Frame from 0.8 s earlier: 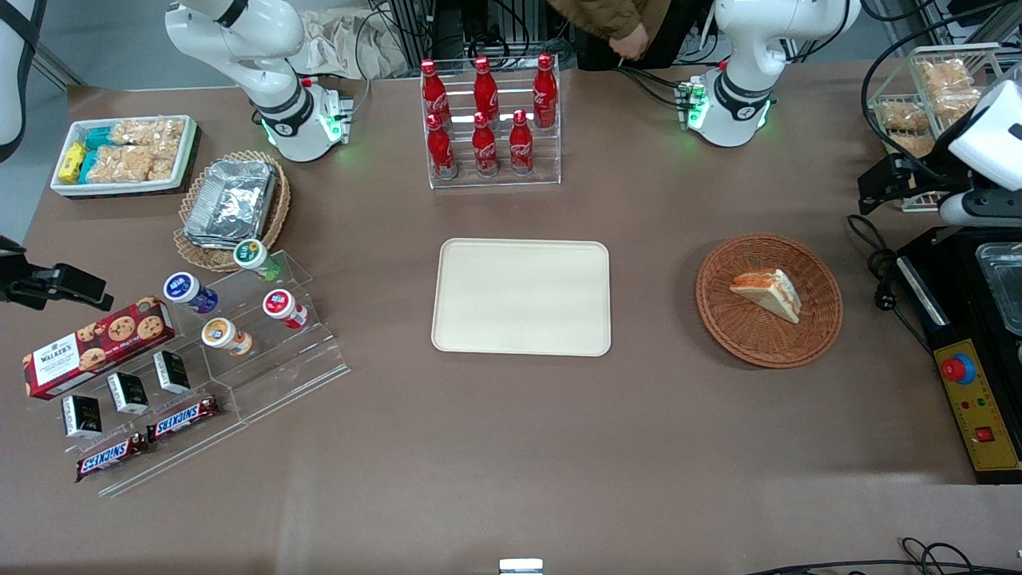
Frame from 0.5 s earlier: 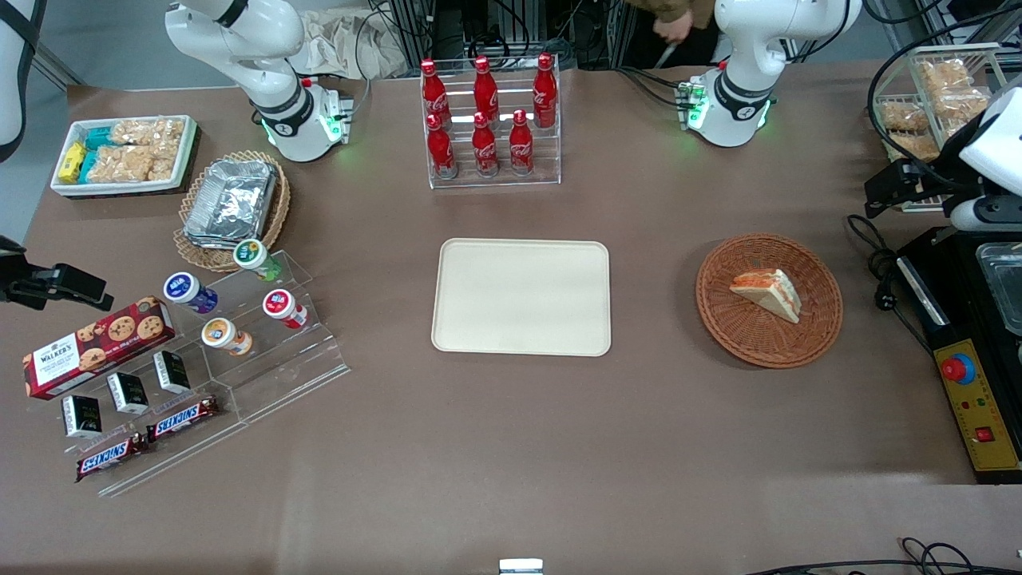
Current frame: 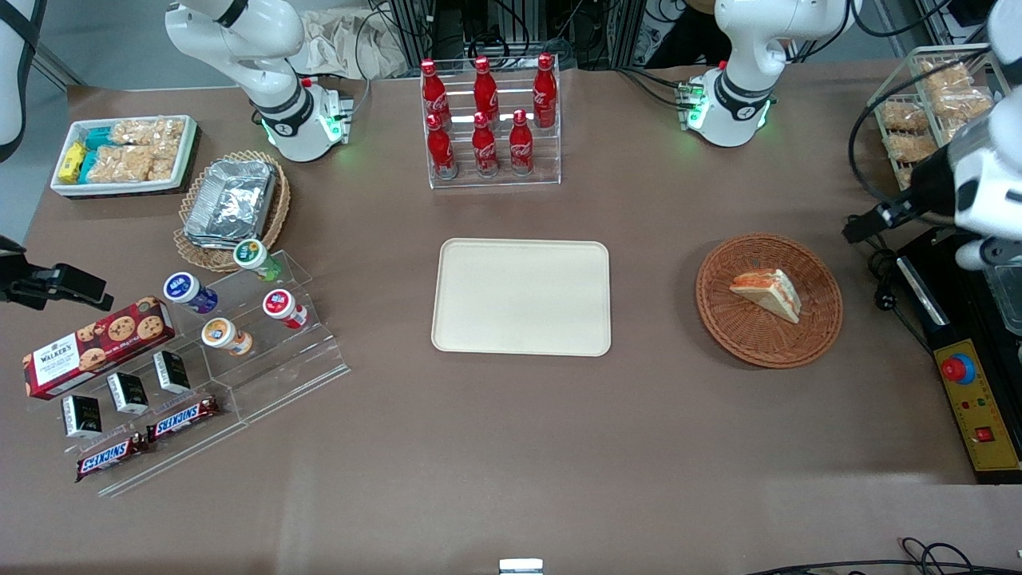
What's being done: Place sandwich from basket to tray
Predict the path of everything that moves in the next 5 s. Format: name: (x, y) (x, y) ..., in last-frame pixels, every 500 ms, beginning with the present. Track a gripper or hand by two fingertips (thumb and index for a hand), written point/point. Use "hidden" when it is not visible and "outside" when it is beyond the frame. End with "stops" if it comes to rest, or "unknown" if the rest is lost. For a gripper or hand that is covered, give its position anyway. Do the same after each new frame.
human hand: outside (873, 30)/(870, 39) (870, 43)/(867, 55) outside outside outside outside outside outside outside (419, 47)/(416, 61)
gripper: (850, 238)/(902, 211) (811, 278)/(841, 243) (782, 283)/(804, 250) (776, 284)/(794, 252) (771, 296)/(788, 266) (769, 297)/(786, 267) (771, 298)/(786, 267) (784, 286)/(800, 253) (821, 252)/(841, 214) (826, 260)/(846, 221) (796, 298)/(812, 260)

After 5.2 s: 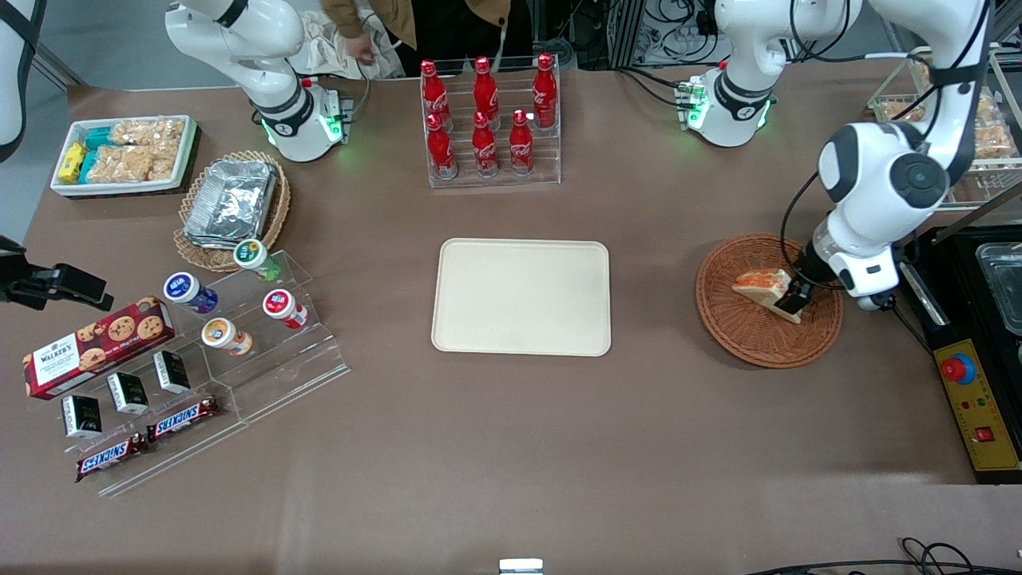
triangular sandwich: (771, 292) (771, 292) (771, 294) (768, 296) (750, 261) (724, 237) (651, 271) (586, 302) stops
human hand: (369, 51)/(367, 65) (372, 53)/(370, 66) (495, 34)/(487, 47) (536, 40)/(531, 53) (561, 40)/(552, 56) (581, 38)/(570, 57) (581, 27)/(571, 44) (581, 18)/(572, 32) stops
gripper: (782, 306)/(797, 269) (768, 305)/(782, 271) (764, 303)/(772, 282) (763, 299)/(768, 287) (783, 257)/(790, 250) (703, 206)/(716, 202) (613, 256)/(624, 255) (581, 282)/(590, 282) (572, 287)/(592, 288) (566, 290)/(610, 287) (628, 272)/(682, 254)

